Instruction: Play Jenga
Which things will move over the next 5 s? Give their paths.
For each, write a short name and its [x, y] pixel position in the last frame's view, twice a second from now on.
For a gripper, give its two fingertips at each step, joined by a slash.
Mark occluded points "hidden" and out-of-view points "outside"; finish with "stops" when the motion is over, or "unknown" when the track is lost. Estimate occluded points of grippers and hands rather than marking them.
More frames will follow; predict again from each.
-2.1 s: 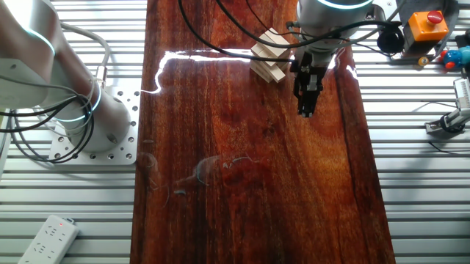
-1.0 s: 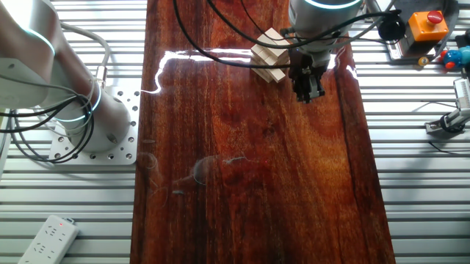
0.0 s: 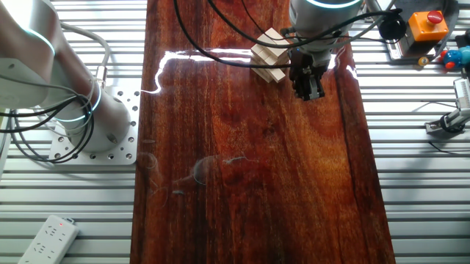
gripper: [299, 94]/[300, 97] [299, 94]/[300, 97] [299, 94]/[300, 97] [311, 95]/[311, 95] [332, 93]/[332, 93] [328, 94]/[328, 94] [320, 96]/[320, 96] [319, 95]/[319, 95] [316, 94]/[316, 94] [316, 89]/[316, 89] [314, 81]/[314, 81]

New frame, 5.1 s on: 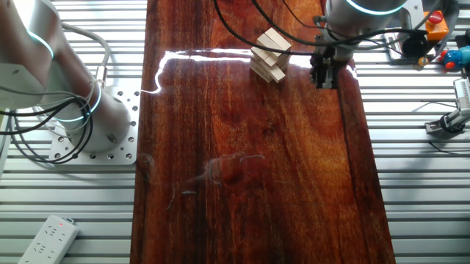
gripper: [314, 80]/[314, 80] [314, 75]/[313, 82] [314, 75]/[313, 82] [306, 79]/[305, 86] [304, 82]/[303, 84] stops

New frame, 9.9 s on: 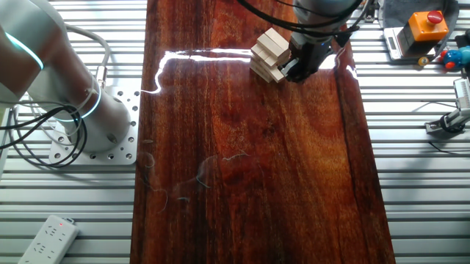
gripper: [300, 82]/[300, 82] [300, 82]/[300, 82] [300, 82]/[300, 82] [300, 80]/[300, 80] [298, 77]/[298, 77] [292, 73]/[292, 73] [290, 72]/[296, 68] [289, 71]/[298, 65] [285, 72]/[297, 64] [282, 73]/[294, 65] [280, 76]/[292, 68]

